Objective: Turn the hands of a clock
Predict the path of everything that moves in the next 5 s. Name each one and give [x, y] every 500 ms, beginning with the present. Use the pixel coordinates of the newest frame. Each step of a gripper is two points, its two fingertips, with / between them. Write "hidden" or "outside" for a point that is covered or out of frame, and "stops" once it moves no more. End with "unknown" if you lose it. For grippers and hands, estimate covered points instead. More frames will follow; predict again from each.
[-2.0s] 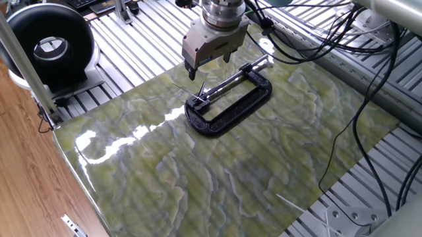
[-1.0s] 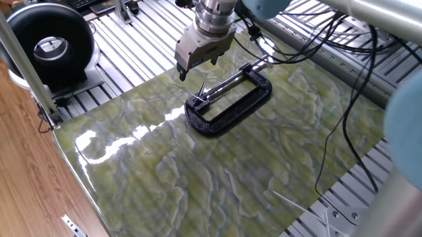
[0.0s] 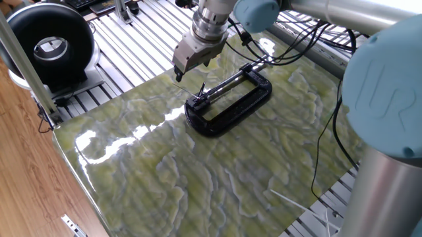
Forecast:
gripper: [186, 75]/[196, 69] [189, 81]/[200, 75] [188, 83]/[199, 78] [191, 87]/[202, 82] [195, 90]/[206, 85] [197, 91]/[207, 86] [197, 92]/[208, 87] [197, 93]/[208, 88] stops

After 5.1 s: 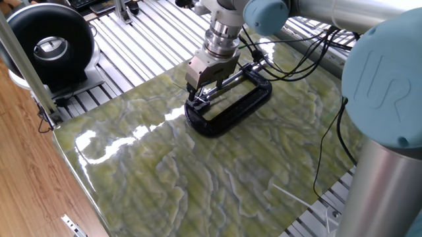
long thin clock hand: [212, 91] [213, 91] [214, 93] [216, 96] [216, 98] [216, 99] stops
gripper: [198, 96]/[209, 91] [198, 96]/[209, 92] [200, 99]/[211, 94] [208, 103]/[218, 97] [207, 105]/[217, 100] [212, 107]/[216, 104] [213, 109]/[217, 106] [215, 105]/[220, 102] [215, 107]/[218, 104] [216, 111]/[219, 107] [216, 114]/[220, 111]

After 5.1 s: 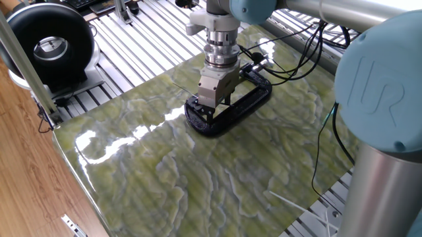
long thin clock hand: [216, 102] [216, 103] [216, 104] [215, 105] [214, 106] [213, 107] [213, 108] stops
gripper: [216, 115]/[219, 112] [214, 117]/[218, 113] [213, 118]/[216, 114] [210, 119]/[214, 116] [209, 121]/[213, 117] [208, 121]/[212, 117] [207, 121]/[211, 118] [206, 122]/[211, 118] [206, 123]/[210, 120] stops

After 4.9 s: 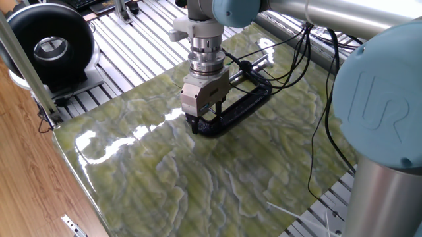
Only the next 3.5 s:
gripper: [204, 125]/[209, 121] [204, 125]/[209, 121] [203, 125]/[208, 122] [202, 125]/[207, 121] [204, 124]/[208, 120] [205, 120]/[210, 116] [200, 114]/[205, 110] [191, 105]/[197, 102]

